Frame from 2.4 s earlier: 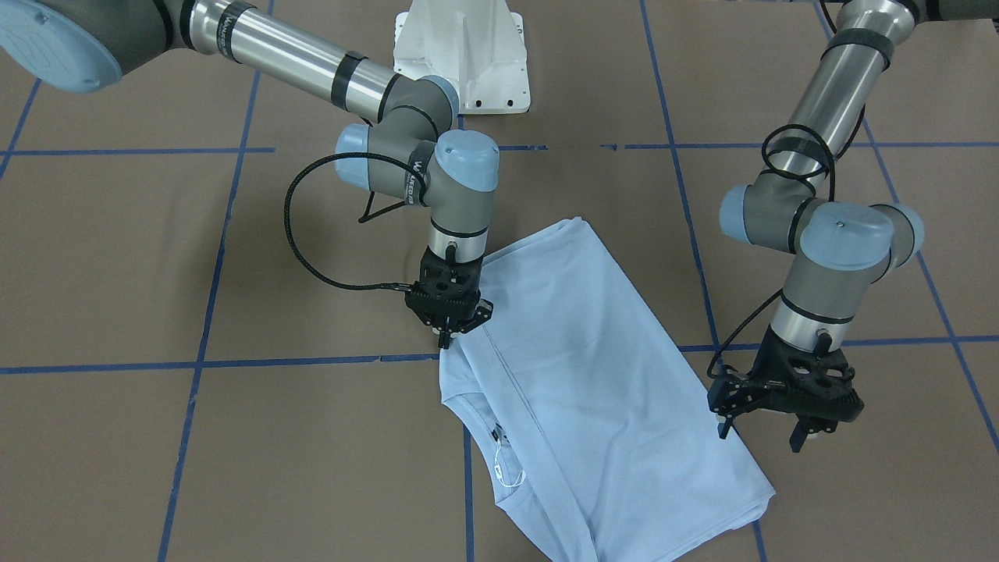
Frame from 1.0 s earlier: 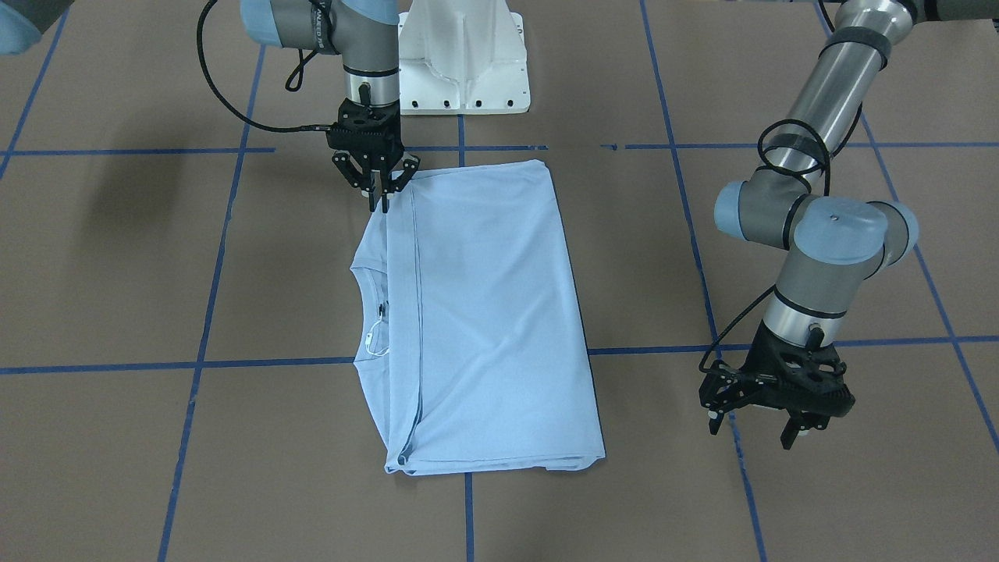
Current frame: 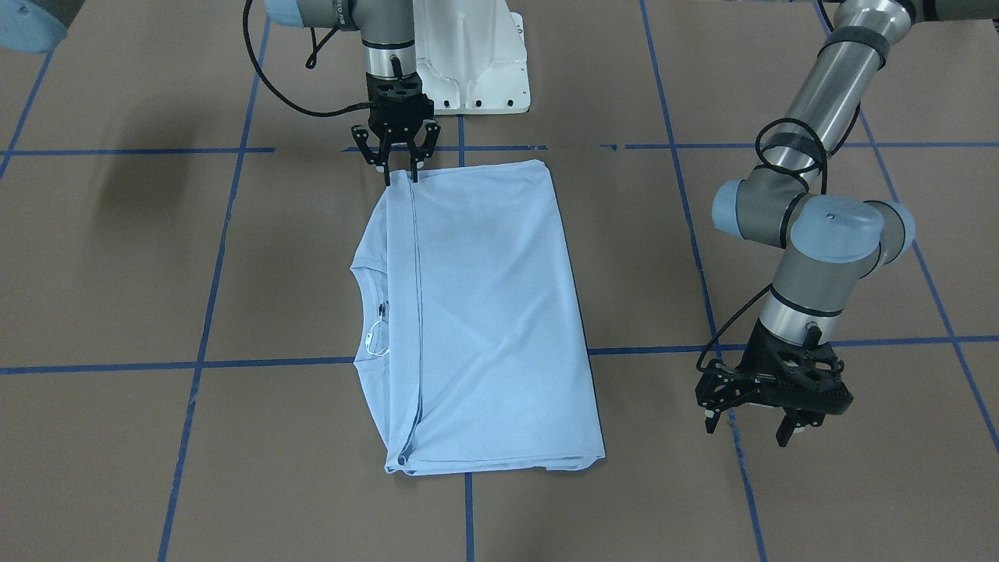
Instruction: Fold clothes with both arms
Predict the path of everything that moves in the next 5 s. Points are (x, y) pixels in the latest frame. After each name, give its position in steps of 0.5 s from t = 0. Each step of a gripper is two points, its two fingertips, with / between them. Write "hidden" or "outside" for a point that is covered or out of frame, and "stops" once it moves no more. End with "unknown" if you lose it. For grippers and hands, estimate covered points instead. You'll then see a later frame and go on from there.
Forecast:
robot's right gripper: (416, 182)/(388, 185) (409, 183)/(395, 186) (414, 174)/(400, 178) (410, 178)/(401, 180) (404, 180)/(404, 180) (376, 178)/(375, 178) (378, 167)/(375, 167) (396, 169)/(366, 171) (397, 195)/(345, 200) (394, 206)/(343, 210) (376, 219)/(325, 221)

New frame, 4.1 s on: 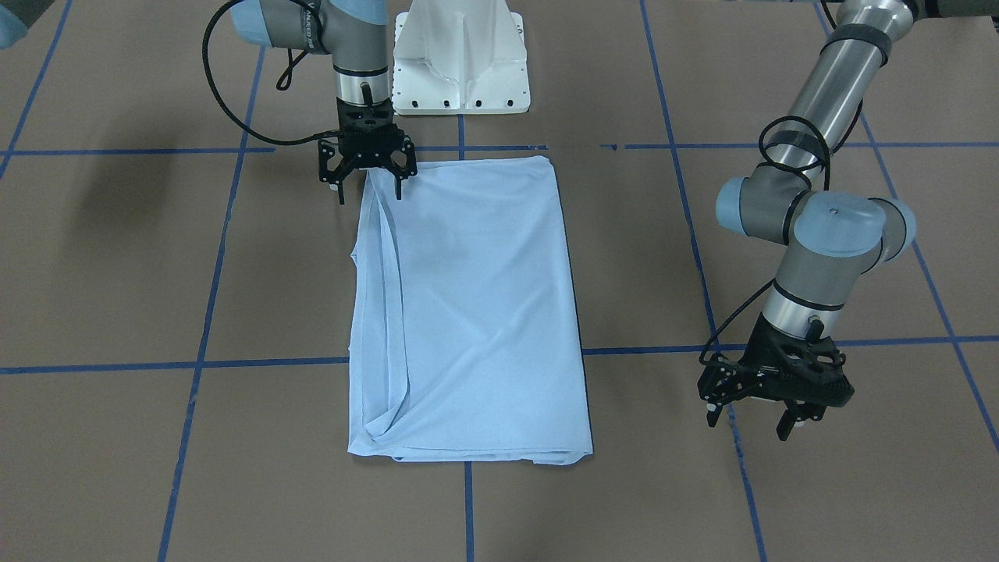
robot's left gripper: (777, 436)/(713, 423) (776, 436)/(712, 423) (776, 435)/(711, 423) (775, 435)/(711, 422) (774, 435)/(709, 422) (772, 434)/(708, 420) (773, 431)/(710, 417) (773, 430)/(709, 417) (750, 411)/(689, 395) (668, 303)/(618, 286) (604, 205)/(563, 193)
robot's right gripper: (397, 199)/(345, 203) (393, 206)/(341, 210) (370, 223)/(319, 225) (327, 251)/(273, 250) (370, 277)/(311, 276) (398, 321)/(340, 320) (386, 332)/(329, 331) (350, 343)/(291, 342) (361, 311)/(300, 314) (364, 249)/(309, 254) (360, 200)/(315, 202)

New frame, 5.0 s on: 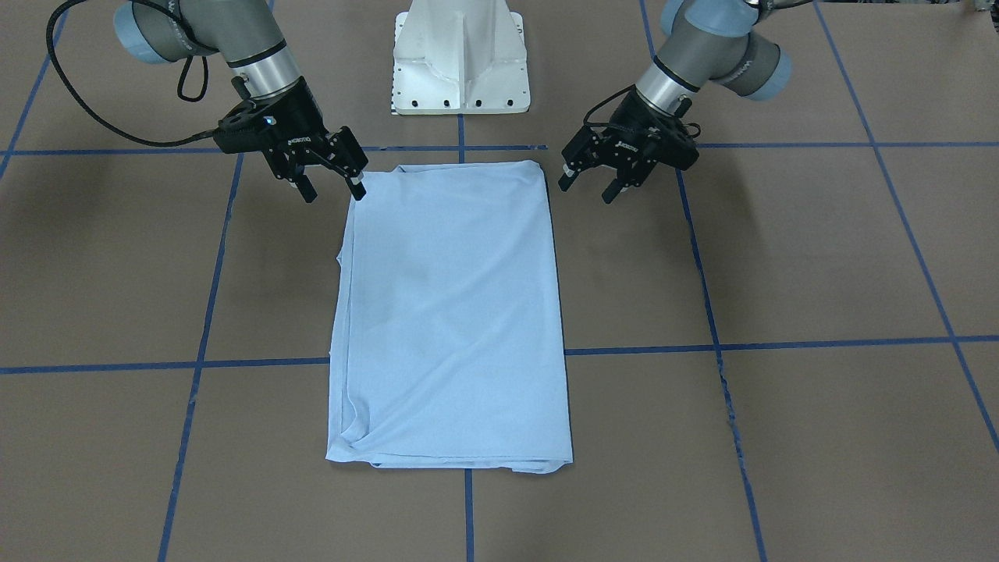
robot's left gripper: (601, 202)/(561, 190) (562, 181)/(532, 179) (553, 182)/(526, 182) (548, 181)/(520, 182) (544, 177)/(517, 177) (540, 178)/(515, 178) (538, 178)/(516, 178) (527, 178)/(522, 178) stops
robot's right gripper: (360, 199)/(315, 201) (361, 195)/(317, 197) (361, 196)/(317, 198) (361, 197)/(316, 199) (361, 198)/(316, 200) (361, 198)/(316, 200) (361, 198)/(316, 200) (365, 196)/(322, 197) (386, 181)/(353, 173) (408, 172)/(382, 160) (409, 177)/(387, 164)

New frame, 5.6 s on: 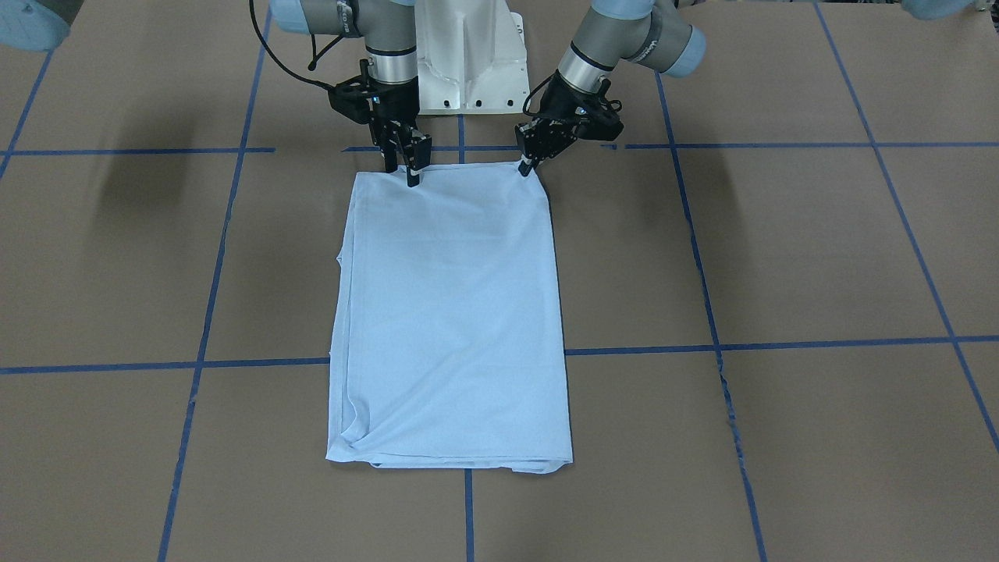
light blue shirt: (451, 318) (451, 318) (451, 318) (459, 281) (467, 244) (471, 239) (473, 240) (474, 254) (475, 262) stops
robot's left gripper: (523, 176)/(522, 176) (524, 177)/(523, 177) (524, 176)/(522, 176) (519, 156)/(517, 156) (529, 59)/(527, 59) (537, 72)/(535, 71) (546, 160)/(544, 160) (561, 239)/(559, 240) (565, 284)/(563, 284) (565, 291)/(564, 291) (580, 286)/(548, 286)
robot's right gripper: (413, 186)/(393, 173) (419, 187)/(400, 175) (411, 183)/(410, 182) (411, 171)/(410, 171) (388, 85)/(387, 85) (392, 89)/(391, 89) (413, 184)/(412, 184) (424, 253)/(423, 252) (424, 276)/(423, 275) (427, 289)/(426, 289) (446, 290)/(416, 282)

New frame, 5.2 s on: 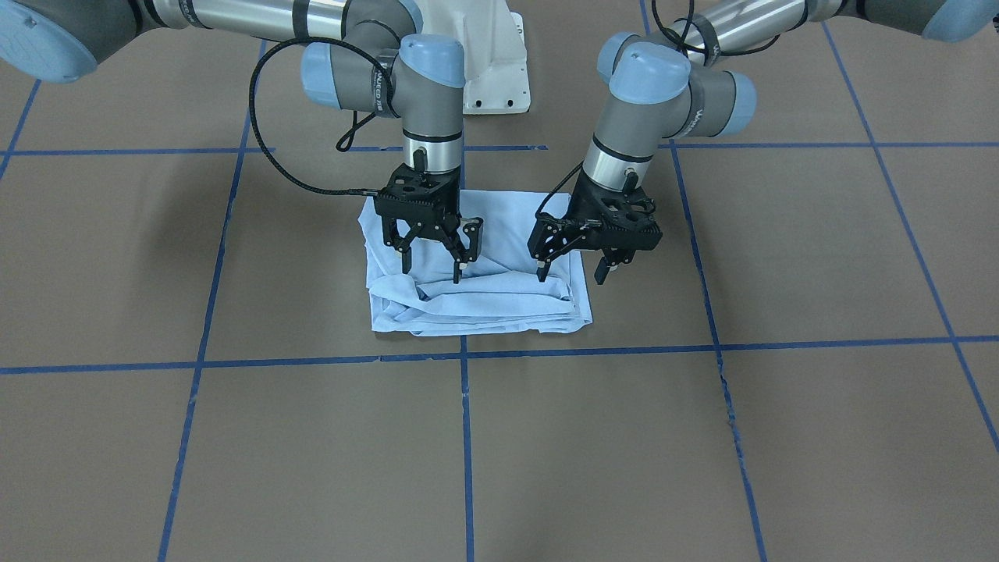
robot's left gripper: (589, 285)/(546, 283) (598, 283)/(543, 279) (598, 283)/(544, 279) (598, 283)/(544, 279) (599, 284)/(546, 281) (584, 276)/(533, 275) (581, 286)/(531, 287) (582, 296)/(531, 297) (618, 354)/(564, 359) (641, 382)/(583, 383) (598, 340)/(558, 340)
robot's right gripper: (453, 283)/(412, 275) (458, 270)/(404, 266) (438, 294)/(384, 289) (379, 359)/(318, 354) (389, 373)/(324, 377) stops

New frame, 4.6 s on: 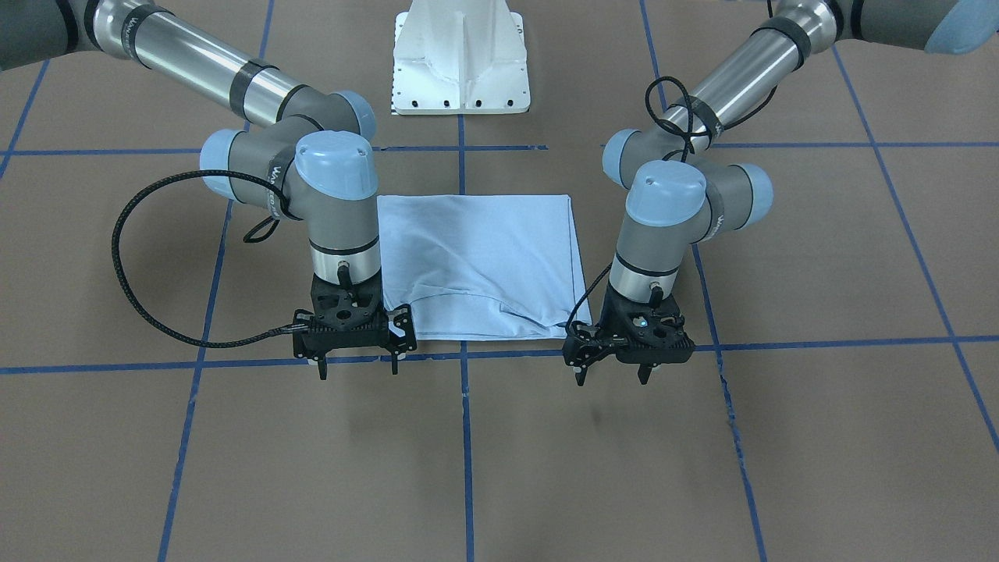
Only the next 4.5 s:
robot's left gripper: (632, 373)/(575, 373) (585, 335)/(558, 336) (573, 326)/(551, 326) (570, 326)/(561, 326) (578, 326)/(577, 326) (592, 334)/(591, 334) (616, 340)/(583, 338) (628, 336)/(574, 333) stops
robot's right gripper: (392, 371)/(328, 376) (392, 371)/(327, 375) (392, 371)/(327, 375) (392, 371)/(327, 375) (392, 371)/(327, 375) (393, 370)/(328, 374) (412, 353)/(350, 356) (435, 327)/(391, 329) (435, 325)/(399, 327) (424, 330)/(405, 330)

